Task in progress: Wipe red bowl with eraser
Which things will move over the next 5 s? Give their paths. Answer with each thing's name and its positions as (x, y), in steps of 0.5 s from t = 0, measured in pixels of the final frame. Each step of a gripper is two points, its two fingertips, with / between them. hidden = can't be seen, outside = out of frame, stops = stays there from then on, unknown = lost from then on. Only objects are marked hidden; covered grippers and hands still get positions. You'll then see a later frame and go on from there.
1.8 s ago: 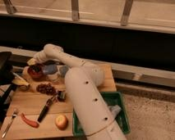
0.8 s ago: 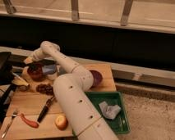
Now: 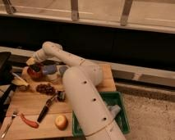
black eraser: (35, 67) (34, 65) (32, 68) (32, 69) (33, 66) (32, 68) (31, 69) (34, 68) (33, 67) (31, 69) (34, 68)
robot's right gripper: (31, 60)/(32, 60) (30, 58)/(31, 57) (28, 59)/(29, 59) (26, 62)/(27, 62) (30, 58)/(30, 58) (26, 59)/(27, 59) (26, 63)/(26, 62) (31, 59)/(31, 59) (28, 59)/(29, 58) (26, 62)/(27, 62) (31, 60)/(32, 60)

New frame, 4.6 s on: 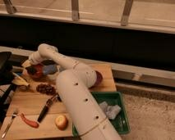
black eraser: (31, 70) (35, 67) (37, 65) (33, 66) (32, 68) (34, 68) (36, 65) (34, 67) (30, 69) (34, 68) (36, 65)
robot's right gripper: (27, 62)/(27, 62) (33, 59)/(34, 59) (33, 58)/(34, 57) (28, 59)/(29, 58) (27, 61)/(27, 60) (31, 61)/(31, 60) (33, 58)/(33, 57) (28, 59)/(29, 58) (25, 62)/(26, 61) (29, 61)/(30, 61) (31, 58)/(32, 57)

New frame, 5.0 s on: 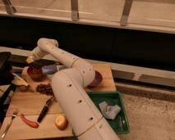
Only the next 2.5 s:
black eraser: (36, 65) (35, 66) (34, 67) (33, 67) stops
robot's right gripper: (31, 58)/(32, 57) (28, 59)/(28, 59) (26, 61)/(27, 61) (30, 60)/(30, 59) (31, 58)/(32, 57) (27, 60)/(27, 60)

